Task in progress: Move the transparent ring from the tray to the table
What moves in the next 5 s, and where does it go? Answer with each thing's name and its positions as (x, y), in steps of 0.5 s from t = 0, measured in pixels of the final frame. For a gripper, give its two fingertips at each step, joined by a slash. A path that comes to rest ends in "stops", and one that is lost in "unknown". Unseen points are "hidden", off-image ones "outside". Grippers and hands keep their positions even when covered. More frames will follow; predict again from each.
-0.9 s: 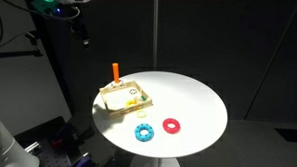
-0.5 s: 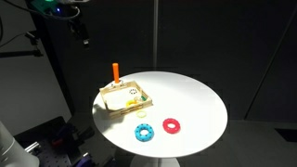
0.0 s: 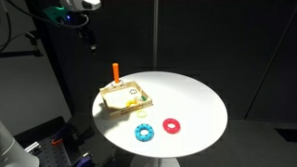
gripper: (93, 54)/(86, 47) (108, 66)/(102, 59) (119, 75)/(112, 70) (119, 78)/(112, 72) (125, 87)/(117, 82) (131, 92)/(123, 87) (136, 95)/(127, 90) (139, 97)/(129, 92) (141, 97)/(131, 93) stops

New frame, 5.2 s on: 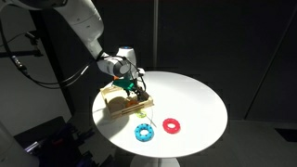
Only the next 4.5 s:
transparent ring: (138, 99) (138, 99) (138, 96) (143, 89) (149, 93) (147, 106) (142, 116) (137, 118) (132, 121) (132, 121)
gripper: (139, 100)/(130, 96) (137, 100)/(132, 98) (138, 95)/(135, 94) (141, 88)/(138, 86) (147, 91)/(145, 89) (146, 105)/(143, 103) (141, 114)/(138, 112) (139, 117)/(134, 113) (134, 117)/(126, 110) (126, 105)/(118, 98)

